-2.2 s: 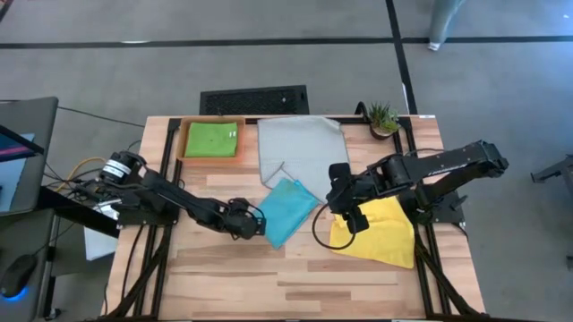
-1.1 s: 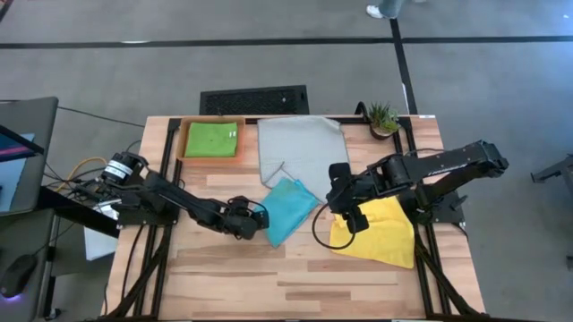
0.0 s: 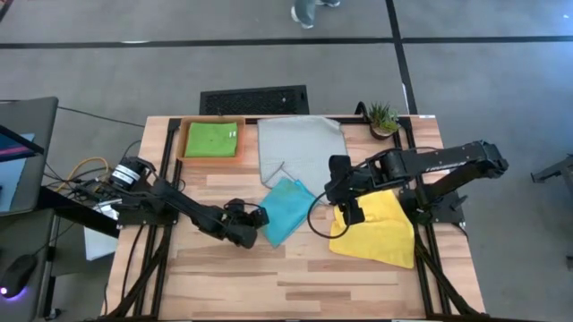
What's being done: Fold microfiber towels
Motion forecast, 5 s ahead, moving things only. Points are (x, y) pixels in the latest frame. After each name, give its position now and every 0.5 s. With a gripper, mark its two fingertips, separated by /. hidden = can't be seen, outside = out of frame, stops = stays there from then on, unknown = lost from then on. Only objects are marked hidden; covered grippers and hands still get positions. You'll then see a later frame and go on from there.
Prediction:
turquoise microfiber towel: (285, 211) (285, 211) (284, 211) (281, 208) (258, 189) (244, 180) (238, 161) (233, 143) (230, 130) (230, 127) (233, 124)
robot's left gripper: (259, 220)/(265, 217) (262, 219)/(267, 219) (263, 221)/(264, 221) (261, 210)/(261, 210) (245, 184)/(245, 184) (234, 169)/(234, 169) (219, 140)/(219, 140) (229, 115)/(229, 115) (200, 117)/(200, 117) (217, 105)/(217, 105) (223, 114)/(223, 114)
robot's right gripper: (330, 203)/(326, 188) (330, 203)/(326, 188) (330, 203)/(327, 188) (331, 203)/(327, 189) (330, 203)/(327, 188) (328, 201)/(327, 186) (319, 190)/(322, 176) (316, 180)/(320, 166) (317, 177)/(320, 163) (317, 176)/(320, 162) (318, 170)/(321, 156)

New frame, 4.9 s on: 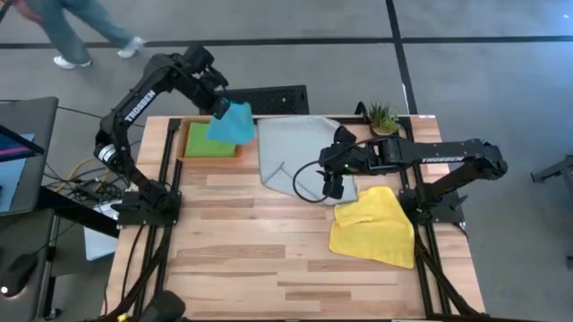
turquoise microfiber towel: (231, 124) (243, 123) (235, 138) (227, 139) (220, 140) stops
robot's left gripper: (222, 111)/(222, 111) (237, 110)/(237, 110) (227, 124)/(227, 124) (205, 125)/(205, 125) (198, 132)/(198, 132) (196, 125)/(196, 125) (194, 124)/(197, 126) (199, 126)/(205, 131) (257, 141)/(259, 149) (278, 159)/(279, 166) (285, 159)/(286, 167)
robot's right gripper: (318, 171)/(321, 157) (318, 169)/(321, 155) (318, 169)/(321, 155) (318, 169)/(321, 155) (318, 169)/(321, 155) (318, 169)/(321, 155) (318, 169)/(321, 155) (320, 171)/(323, 157) (326, 171)/(329, 157) (333, 169)/(337, 154) (336, 170)/(339, 156)

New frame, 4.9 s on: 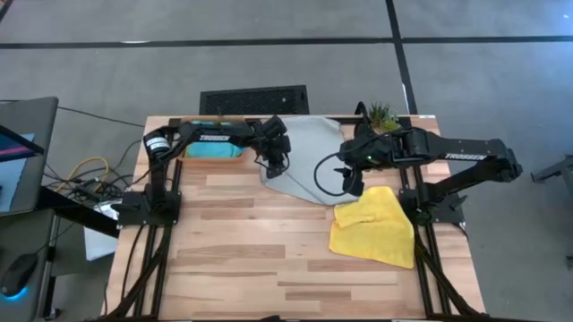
grey microfiber towel: (304, 158) (304, 158) (304, 158) (304, 159) (304, 159) (304, 160) (304, 161) (304, 161) (301, 162) (295, 164) (293, 165)
robot's left gripper: (284, 159)/(284, 167) (282, 161)/(283, 168) (284, 166)/(284, 166) (279, 176)/(279, 176) (279, 188)/(279, 188) (276, 187)/(276, 187) (276, 187)/(276, 187) (276, 187)/(276, 187) (267, 192)/(267, 192) (252, 188)/(252, 188) (248, 188)/(248, 188)
robot's right gripper: (335, 170)/(338, 155) (336, 170)/(340, 156) (337, 170)/(340, 156) (346, 172)/(349, 157) (352, 177)/(351, 162) (326, 205)/(323, 191) (298, 207)/(297, 193) (295, 203)/(296, 190) (306, 204)/(307, 191) (320, 204)/(321, 192) (330, 211)/(329, 199)

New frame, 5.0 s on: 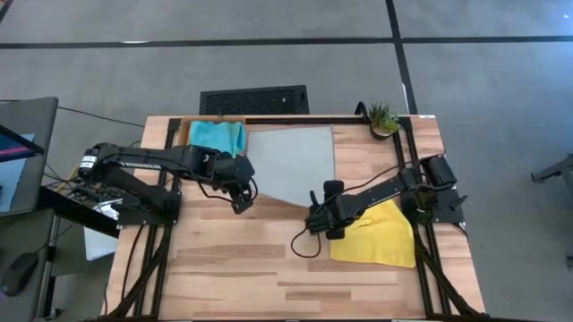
grey microfiber towel: (293, 165) (292, 165) (291, 176) (290, 178) (289, 175) stops
robot's left gripper: (248, 188)/(248, 188) (246, 189)/(246, 189) (242, 201)/(242, 201) (238, 196)/(238, 196) (236, 178)/(236, 178) (236, 162)/(236, 162) (239, 168)/(239, 168) (237, 165)/(239, 167) (241, 158)/(247, 164) (248, 186)/(250, 194) (255, 194)/(256, 203)
robot's right gripper: (330, 211)/(329, 199) (332, 207)/(332, 205) (335, 212)/(335, 212) (338, 197)/(338, 197) (337, 163)/(337, 163) (332, 153)/(332, 153) (331, 154)/(331, 153) (327, 155)/(328, 148) (328, 154)/(331, 142) (331, 158)/(335, 145) (329, 163)/(332, 150)

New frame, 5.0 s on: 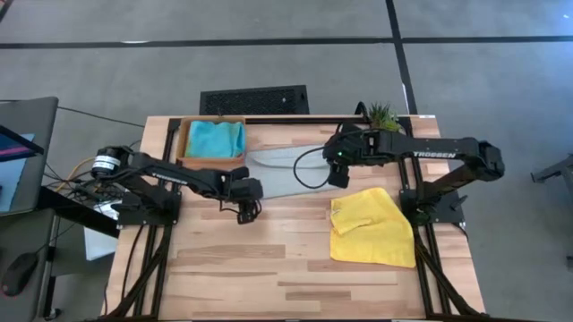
grey microfiber towel: (291, 172) (291, 172) (287, 176) (283, 180) (278, 184) (284, 184) (289, 183) (293, 181) stops
robot's left gripper: (255, 194)/(256, 203) (252, 190)/(254, 198) (253, 191)/(253, 199) (254, 194)/(254, 200) (244, 216)/(244, 216) (248, 207)/(248, 207) (273, 190)/(273, 190) (297, 175)/(297, 176) (309, 171)/(309, 171) (312, 169)/(311, 171) (311, 166)/(311, 175)
robot's right gripper: (329, 163)/(332, 150) (328, 161)/(332, 148) (328, 161)/(332, 148) (328, 161)/(332, 147) (331, 162)/(334, 148) (338, 164)/(341, 151) (340, 165)/(343, 152) (349, 163)/(352, 150) (355, 160)/(360, 147) stops

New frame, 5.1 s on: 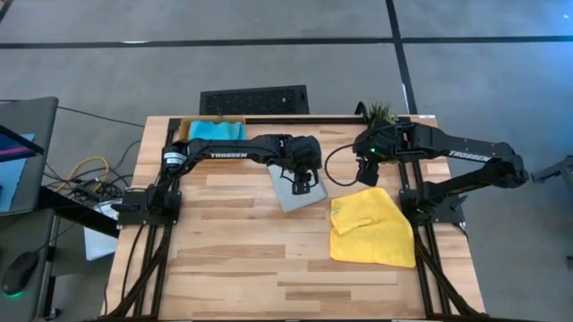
grey microfiber towel: (297, 182) (297, 182) (298, 182) (298, 182) (298, 182) (299, 182) (302, 182) (311, 182) (300, 171) (272, 140) (244, 111)
robot's left gripper: (310, 167)/(311, 176) (276, 177)/(278, 185) (261, 180)/(267, 184) (263, 172)/(270, 173) (275, 176)/(281, 177) (277, 175)/(283, 176) (282, 175)/(282, 175) (298, 171)/(298, 171) (295, 157)/(295, 157) (265, 125)/(265, 125) (221, 95)/(221, 95)
robot's right gripper: (357, 160)/(362, 147) (349, 178)/(354, 167) (342, 177)/(347, 167) (339, 172)/(343, 163) (340, 171)/(344, 162) (340, 171)/(344, 162) (340, 171)/(344, 162) (342, 172)/(346, 163) (348, 177)/(352, 167) stops

